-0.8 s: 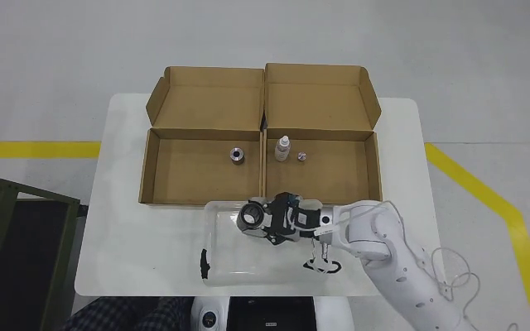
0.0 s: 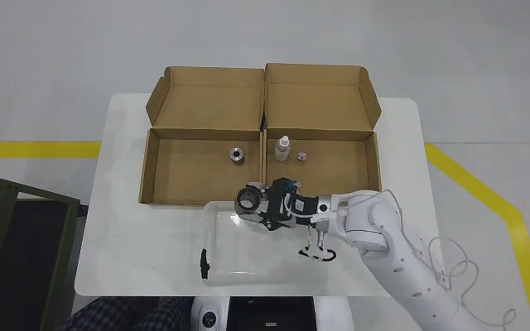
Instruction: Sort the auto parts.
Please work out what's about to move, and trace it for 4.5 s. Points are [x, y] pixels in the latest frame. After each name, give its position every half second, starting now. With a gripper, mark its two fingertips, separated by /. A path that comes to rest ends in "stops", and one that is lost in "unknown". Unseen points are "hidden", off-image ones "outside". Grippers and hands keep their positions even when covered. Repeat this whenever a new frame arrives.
dark metal cylindrical sleeve: [248, 200] [234, 179] [232, 176] [234, 176] [236, 176] stops
robot's right gripper: [240, 215]/[246, 190] [227, 192]/[234, 169] [226, 187]/[233, 166] [228, 185]/[234, 165] [231, 185]/[236, 166] [231, 187]/[238, 163] [224, 184]/[232, 157] [239, 182]/[254, 146] [280, 190]/[305, 148] [319, 198]/[359, 153]

